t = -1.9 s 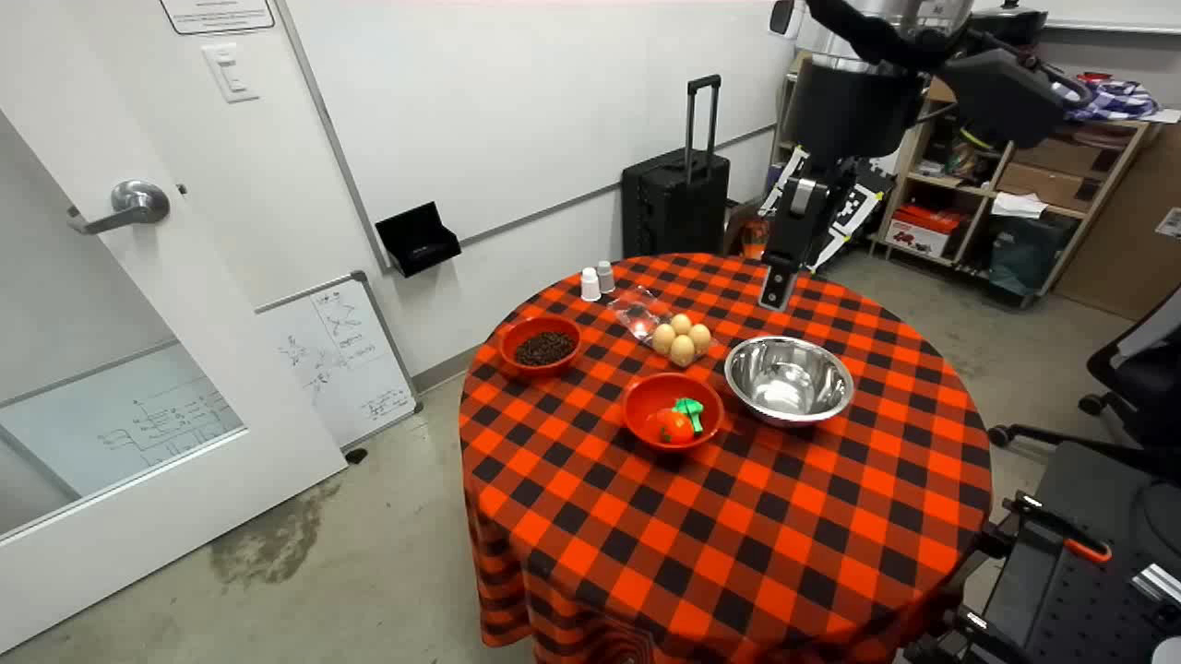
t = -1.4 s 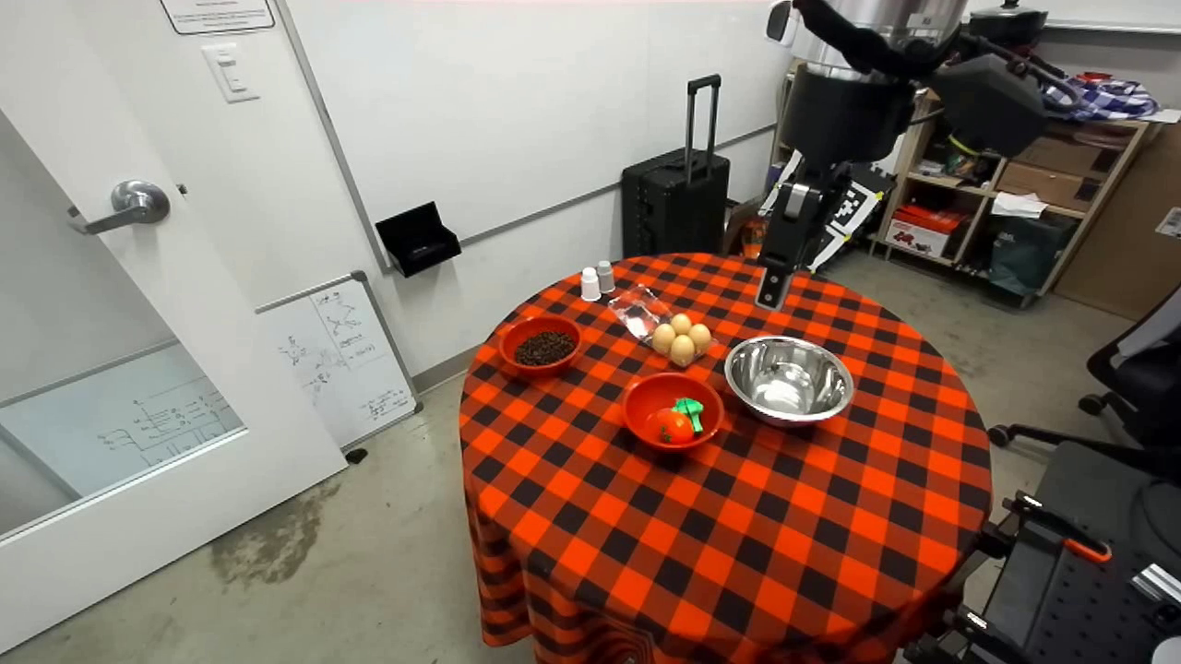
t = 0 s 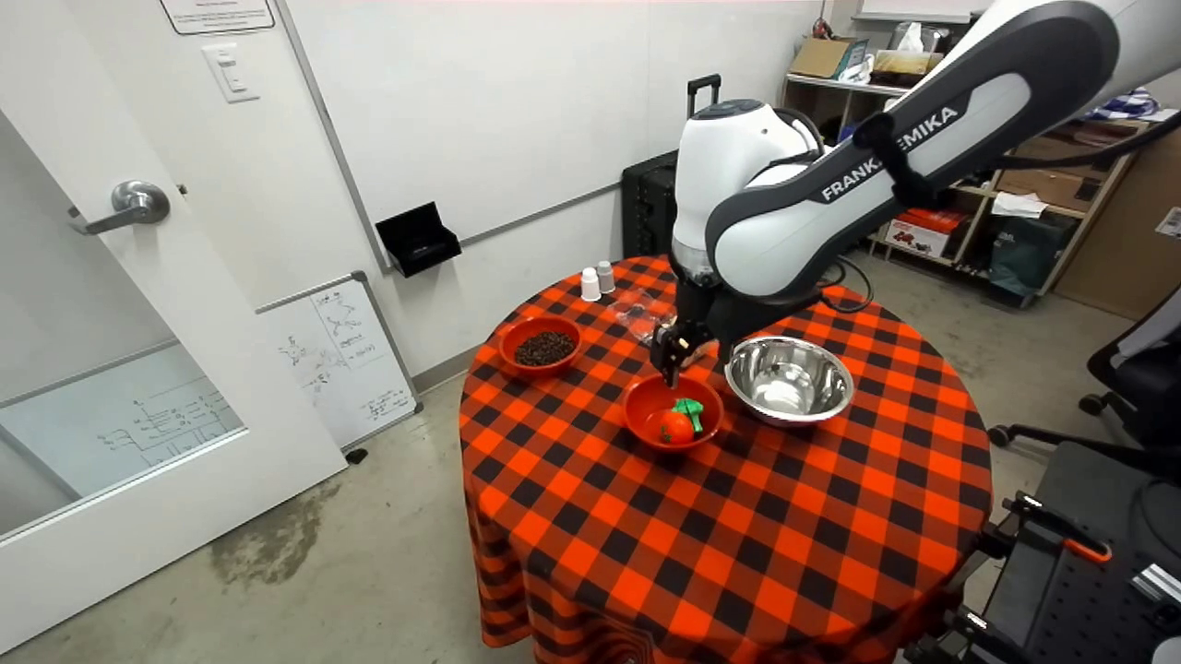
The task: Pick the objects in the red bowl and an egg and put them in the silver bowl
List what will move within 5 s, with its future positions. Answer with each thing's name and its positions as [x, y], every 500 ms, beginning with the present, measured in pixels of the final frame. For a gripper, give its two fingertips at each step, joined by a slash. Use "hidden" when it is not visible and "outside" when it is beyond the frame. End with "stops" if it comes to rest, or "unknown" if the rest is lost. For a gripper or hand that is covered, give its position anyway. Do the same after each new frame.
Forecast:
red tomato: [675, 428] [675, 428] [675, 428] [675, 428] [675, 428] [675, 428] [675, 428] [672, 430] [680, 433] [676, 427] [668, 394]
gripper: [721, 360]/[673, 384] [707, 365]/[660, 388] [707, 378]/[660, 399] [719, 396]/[670, 418] [704, 394]/[655, 415] [700, 404]/[650, 422] [701, 414]/[651, 434] [701, 420]/[651, 441] [705, 437]/[669, 453] [697, 436]/[672, 447] [680, 397]/[654, 406]

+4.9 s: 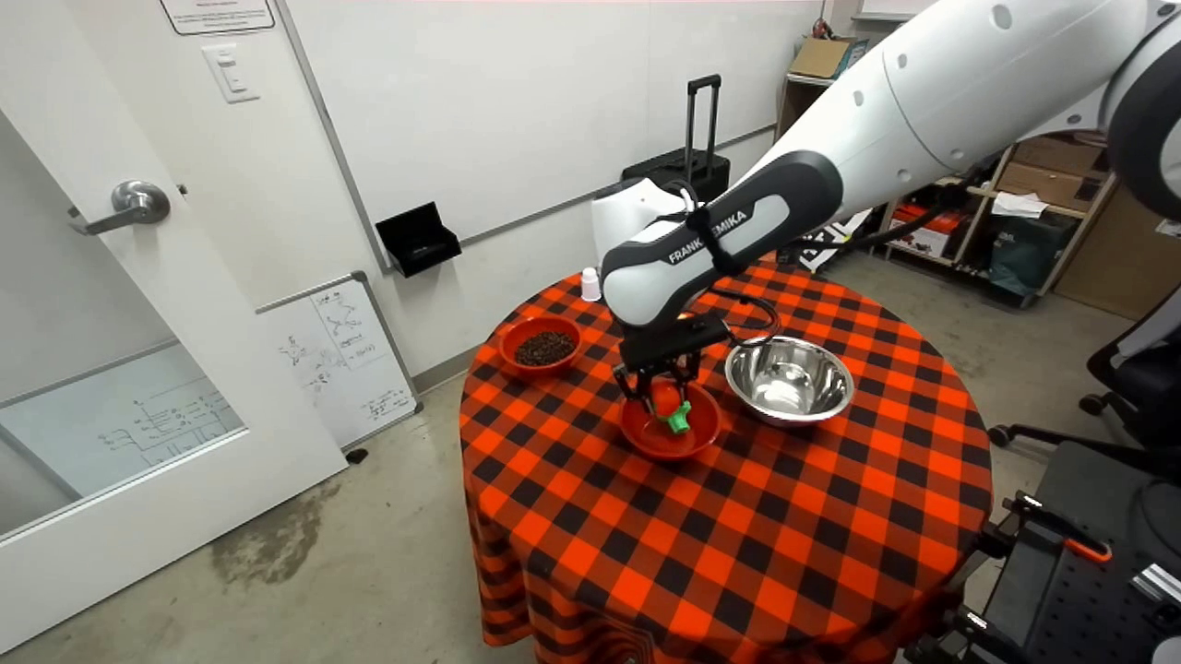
red tomato: [664, 398] [693, 368] [727, 358] [760, 341] hidden hidden hidden [790, 419] stops
gripper: [681, 404]/[655, 413] [711, 372]/[685, 382] [740, 363]/[714, 372] [777, 345]/[750, 354] [823, 352]/[797, 364] [797, 377]/[771, 388] [797, 410]/[770, 420] [792, 403]/[745, 419] [780, 351]/[730, 363] [733, 309]/[683, 321] [690, 330]/[643, 350]

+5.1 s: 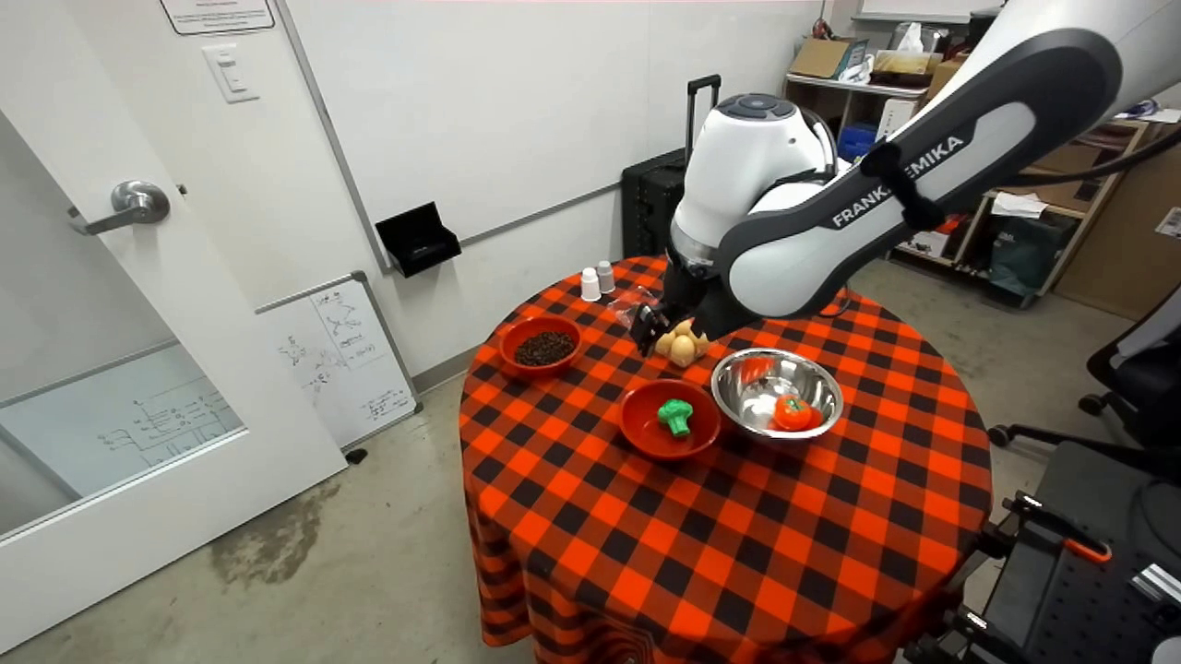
green toy broccoli: [675, 417] [675, 417] [675, 417] [675, 417] [675, 417] [675, 418] [670, 418] [656, 399] [640, 368] [648, 344] [715, 348]
gripper: [693, 333]/[645, 354] [707, 363]/[659, 384] [697, 381]/[649, 403] [695, 390]/[649, 412] [697, 397]/[651, 419] [700, 406]/[655, 428] [690, 415]/[663, 429] [677, 416]/[666, 422] [661, 396]/[652, 400] [658, 350]/[648, 355] [736, 357]/[726, 361]

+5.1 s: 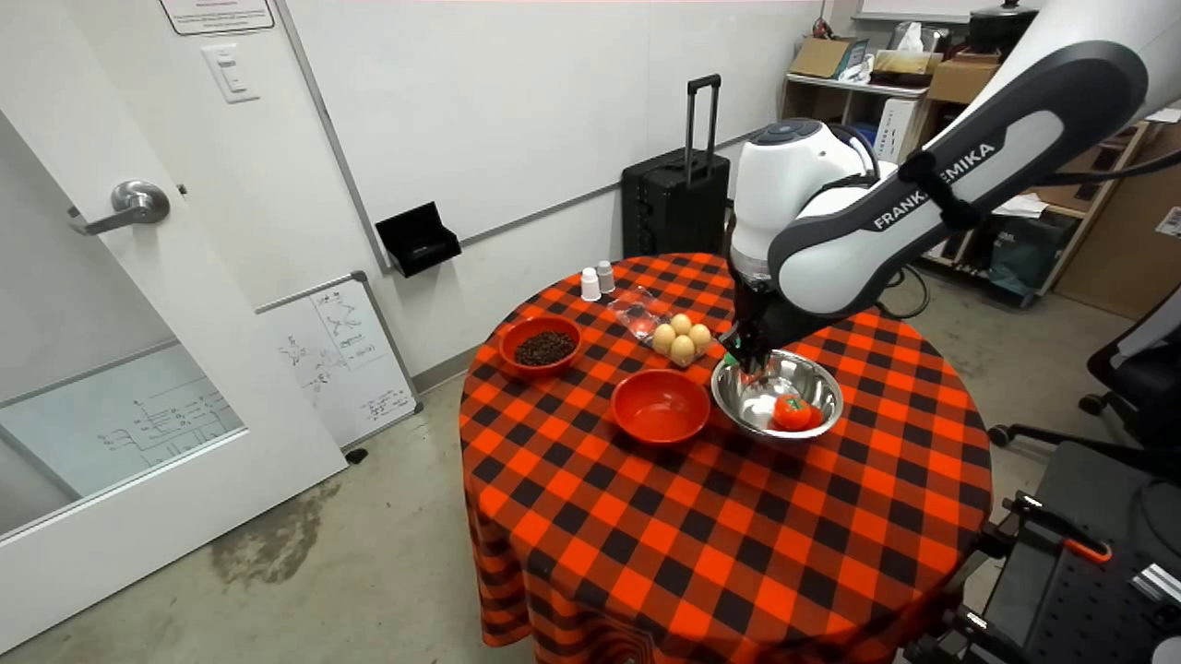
green toy broccoli: [738, 352] [761, 380] [755, 415] stops
gripper: [757, 366]/[748, 371] [786, 399]/[777, 404] [779, 406]/[765, 414] [777, 387]/[738, 409] [748, 340]/[705, 365] [713, 301]/[674, 328] [705, 308]/[668, 333] [708, 320]/[668, 341] [722, 344]/[681, 360] [706, 328]/[663, 342] [708, 332]/[664, 344]

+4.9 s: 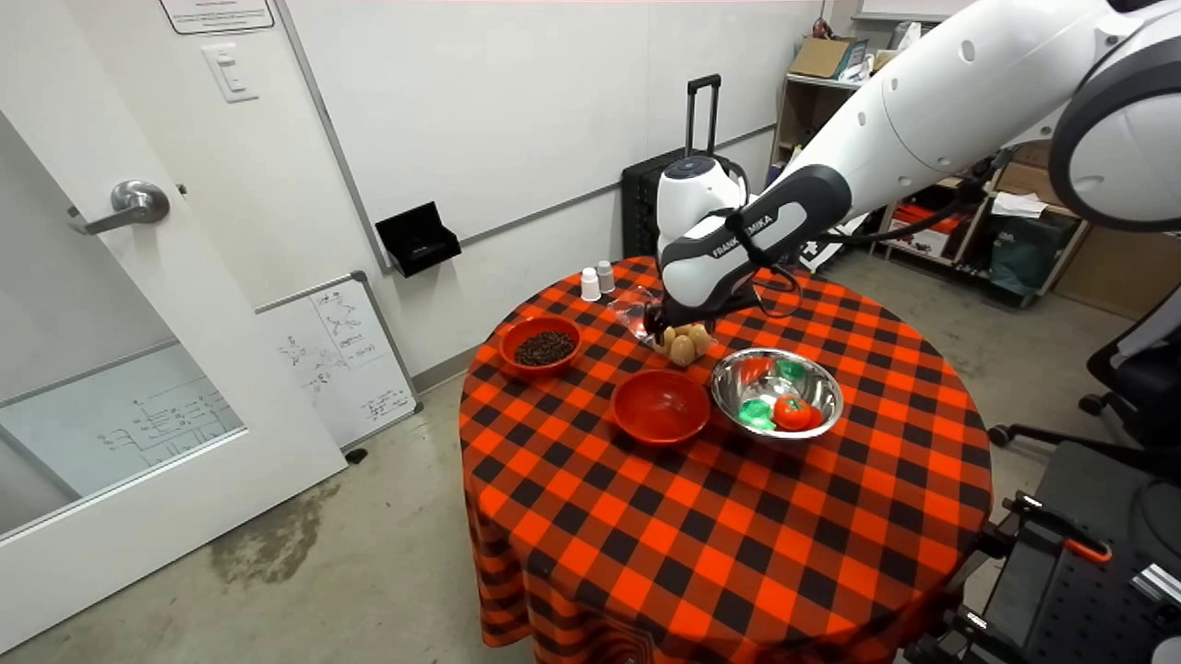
brown egg: [681, 350] [681, 350] [681, 350] [684, 350] [683, 349] [678, 335] [669, 313] [685, 316] [748, 332] [774, 368] [766, 380]
gripper: [707, 331]/[664, 343] [709, 336]/[666, 347] [708, 341]/[667, 351] [702, 347]/[671, 355] [696, 347]/[674, 353] [690, 334]/[668, 340] [681, 310]/[658, 315] [697, 316]/[673, 321] [765, 327]/[740, 335] [788, 363]/[764, 376] [778, 375]/[757, 389]

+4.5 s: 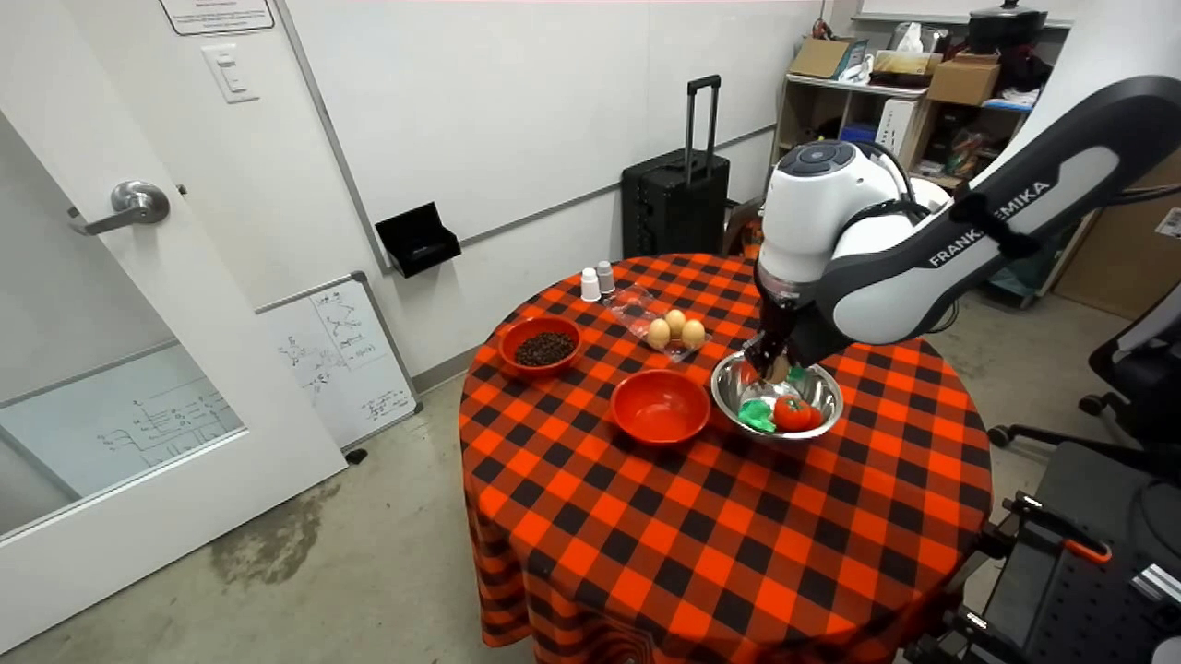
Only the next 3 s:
brown egg: [775, 367] [766, 379] [758, 391] [750, 395] [742, 398] stops
gripper: [788, 361]/[764, 373] [780, 377]/[759, 391] [769, 383]/[750, 397] [771, 382]/[739, 405] [751, 350]/[709, 374] [750, 325]/[703, 345] [788, 290]/[752, 322]

